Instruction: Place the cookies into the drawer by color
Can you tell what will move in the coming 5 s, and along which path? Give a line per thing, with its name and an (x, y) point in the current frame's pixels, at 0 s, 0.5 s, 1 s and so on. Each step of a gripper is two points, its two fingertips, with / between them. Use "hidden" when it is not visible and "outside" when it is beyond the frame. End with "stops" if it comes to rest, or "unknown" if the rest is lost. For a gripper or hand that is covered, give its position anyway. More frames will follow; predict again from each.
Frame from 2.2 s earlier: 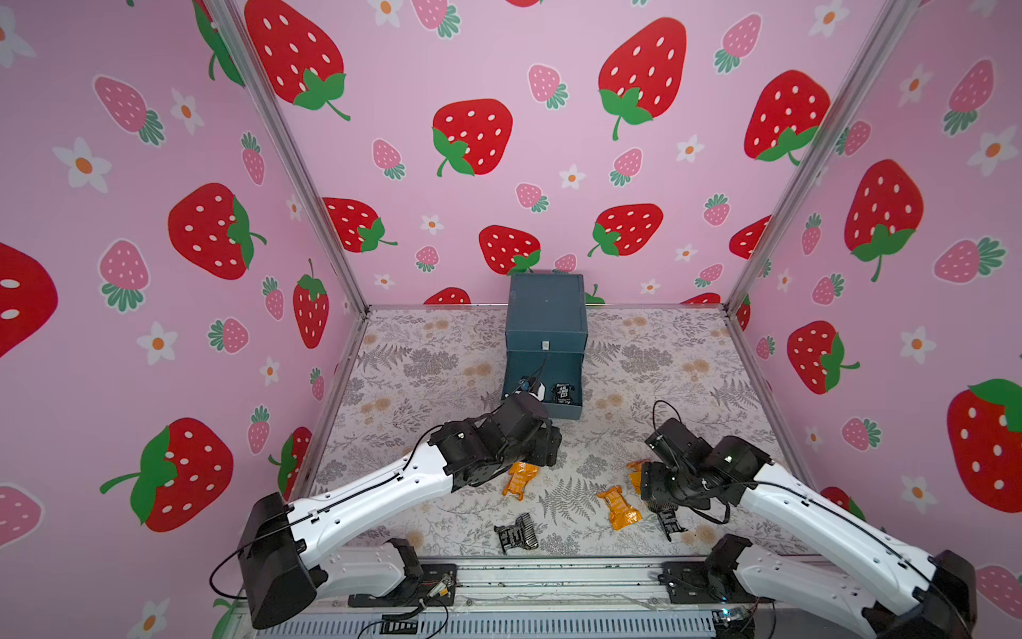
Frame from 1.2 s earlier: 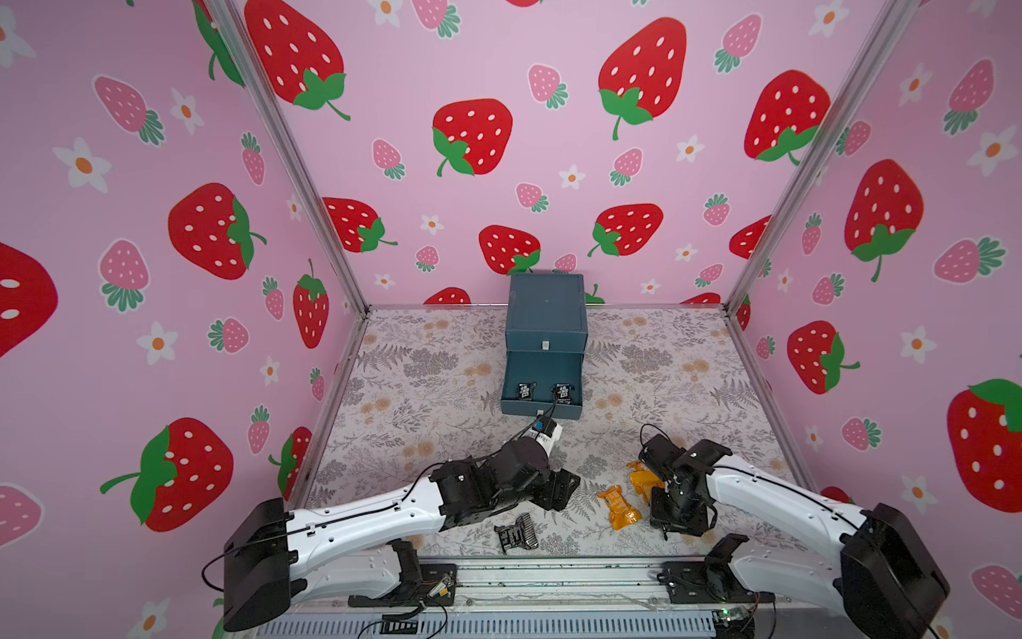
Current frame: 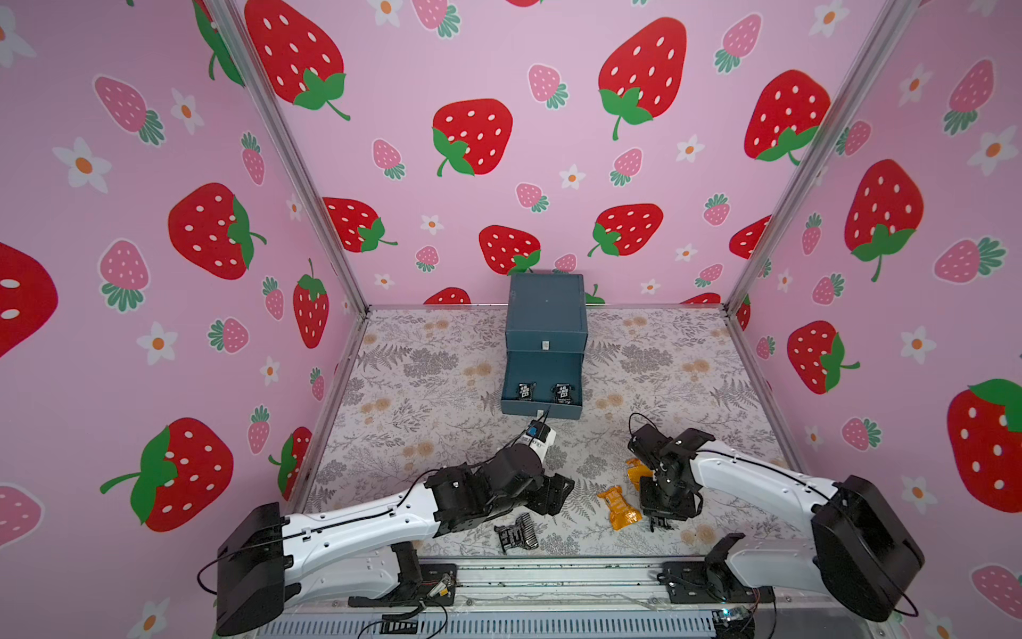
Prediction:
black cookie packet: (661, 516) (659, 514) (643, 461) (593, 396) (554, 374) (552, 382) stops
robot's left gripper: (545, 473)/(573, 485) (539, 465)/(567, 476) (515, 444)/(546, 451) (493, 413)/(522, 410) (497, 409)/(525, 405) (498, 409)/(526, 405) (503, 409)/(531, 406) (503, 409)/(531, 407) (496, 415)/(527, 413) (497, 461)/(529, 465) (497, 507)/(526, 518)
robot's right gripper: (651, 514)/(668, 517) (652, 513)/(666, 515) (647, 457)/(661, 459) (574, 384)/(587, 385) (547, 374)/(559, 375) (542, 380)/(554, 380) (548, 391)/(560, 391) (554, 391)/(570, 391) (553, 391)/(576, 390) (560, 390)/(585, 390) (582, 451)/(604, 447)

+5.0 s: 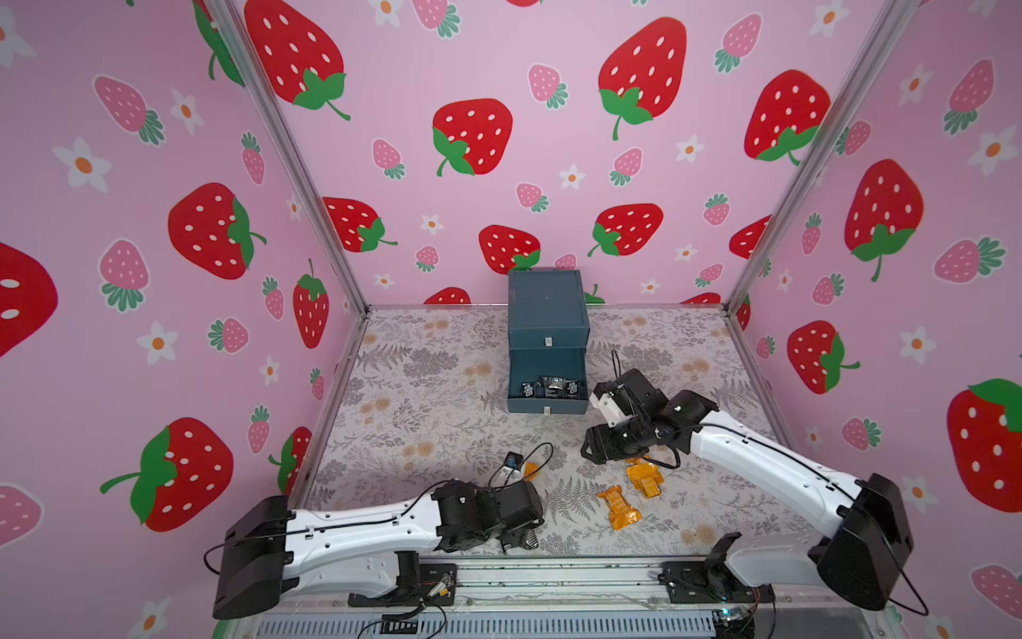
robot's left gripper: (497, 507)/(526, 518) (492, 532)/(523, 546) (484, 532)/(516, 548) (485, 517)/(516, 530) (497, 523)/(514, 529) (504, 513)/(518, 517) (535, 465)/(550, 468) (545, 409)/(561, 412) (536, 377)/(551, 378) stops
robot's right gripper: (582, 451)/(604, 447) (580, 456)/(600, 450) (580, 456)/(600, 450) (580, 457)/(601, 450) (579, 459)/(601, 452) (581, 457)/(605, 449) (588, 446)/(610, 442) (587, 431)/(608, 430) (577, 397)/(600, 400) stops

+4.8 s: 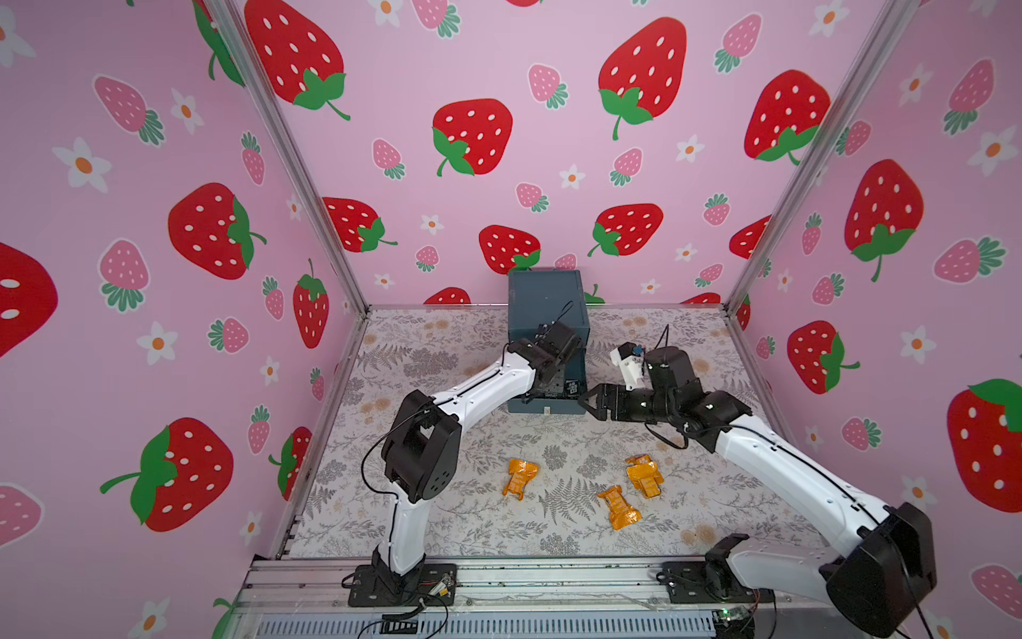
black cookie packet: hidden hidden hidden (545, 382) (545, 382) (545, 382) (545, 382) (545, 382) (544, 372) (543, 361) hidden
teal middle drawer: (548, 383) (548, 383) (548, 383) (548, 383) (548, 383) (548, 383) (548, 383) (548, 383) (548, 374) (548, 358) (548, 349)
robot's left gripper: (534, 379)/(550, 381) (531, 378)/(552, 380) (529, 380)/(555, 382) (524, 362)/(560, 364) (497, 323)/(530, 319) (500, 308)/(523, 304) (507, 308)/(524, 305) (501, 310)/(523, 306) (511, 312)/(527, 309) stops
robot's right gripper: (581, 399)/(604, 401) (580, 399)/(604, 401) (580, 399)/(604, 401) (580, 400)/(603, 401) (564, 437)/(585, 433) (545, 430)/(564, 423) (540, 413)/(559, 405) (550, 412)/(568, 404) (541, 405)/(559, 397) (533, 372)/(553, 363) (529, 366)/(551, 353)

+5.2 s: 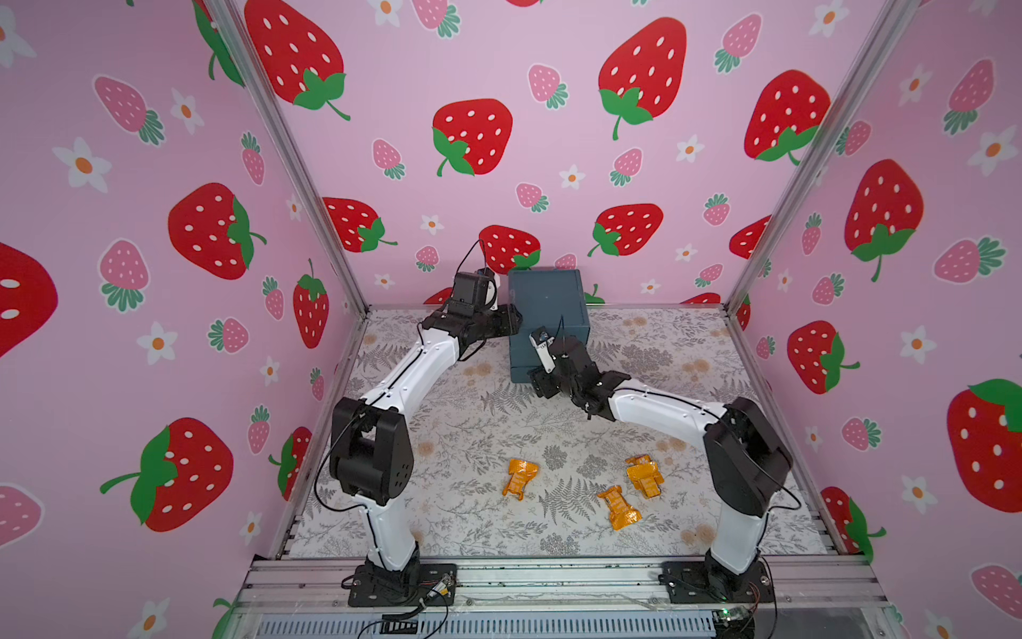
teal bottom drawer: (546, 361) (546, 361) (546, 361) (546, 361) (545, 363) (543, 364) (543, 372) (544, 387) (546, 401) stops
robot's left gripper: (505, 321)/(523, 318) (485, 362)/(514, 349) (512, 401)/(535, 385) (524, 399)/(541, 387) (532, 393)/(544, 384) (540, 383)/(544, 380) (543, 389)/(544, 389) (548, 415)/(548, 415) (542, 431)/(548, 429) (531, 429)/(554, 422) (515, 437)/(541, 432)
robot's right gripper: (532, 367)/(557, 353) (556, 347)/(594, 331) (583, 289)/(620, 284) (573, 308)/(598, 309) (570, 321)/(586, 322) (569, 322)/(586, 323) (569, 323)/(586, 324) (571, 323)/(590, 324) (571, 323)/(590, 325) (572, 323)/(592, 326) (592, 374)/(614, 377)

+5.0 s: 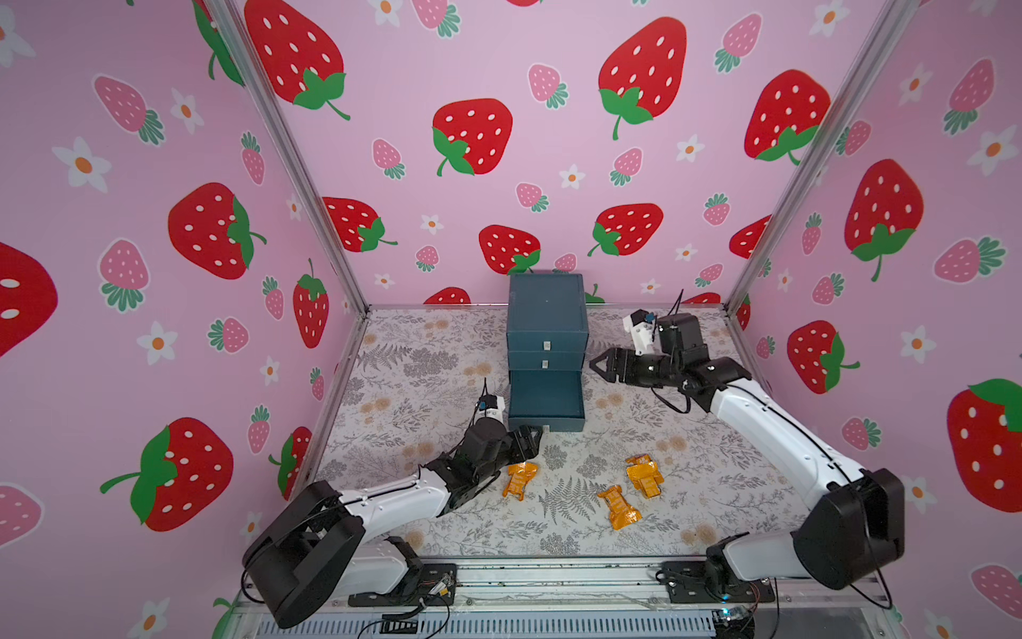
orange cookie packet: (645, 478) (645, 478) (645, 478) (645, 478) (644, 479) (641, 481) (632, 475) (614, 455) (589, 420) (569, 393) (570, 402)
robot's left gripper: (515, 437)/(541, 431) (538, 435)/(564, 430) (538, 427)/(568, 430) (539, 438)/(568, 442) (539, 439)/(568, 442) (538, 438)/(567, 442) (537, 437)/(566, 441) (548, 430)/(573, 433) (526, 423)/(557, 415) stops
robot's right gripper: (591, 365)/(613, 369) (613, 444)/(642, 448) (629, 476)/(660, 480) (632, 481)/(657, 484) (633, 482)/(652, 484) (631, 486)/(648, 487) (630, 487)/(644, 488) (599, 440)/(610, 441) (573, 393)/(585, 394) (566, 393)/(578, 392) (565, 405)/(576, 403)

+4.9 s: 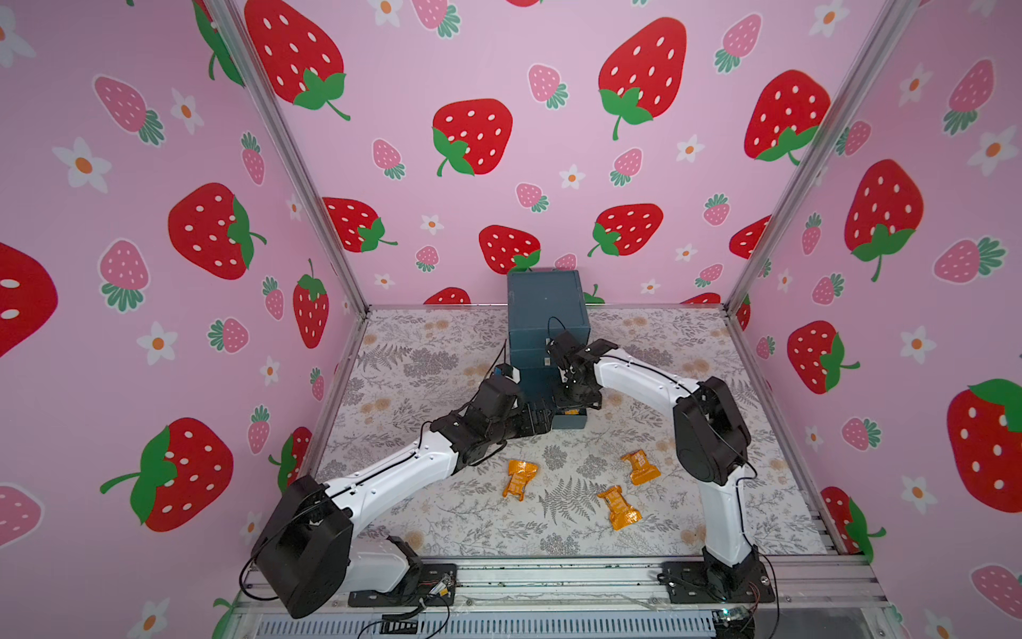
robot's left gripper: (520, 417)/(554, 412) (520, 414)/(553, 408) (530, 420)/(561, 416) (507, 462)/(544, 464) (486, 488)/(523, 497) (504, 488)/(531, 496) (508, 488)/(528, 494) (509, 483)/(526, 488) (509, 472)/(532, 479) (506, 474)/(526, 481) (519, 467)/(531, 471)
robot's right gripper: (565, 402)/(576, 401) (559, 408)/(577, 406) (562, 400)/(585, 398) (585, 464)/(605, 459) (580, 467)/(600, 462) (585, 465)/(605, 460) (584, 466)/(605, 461) stops

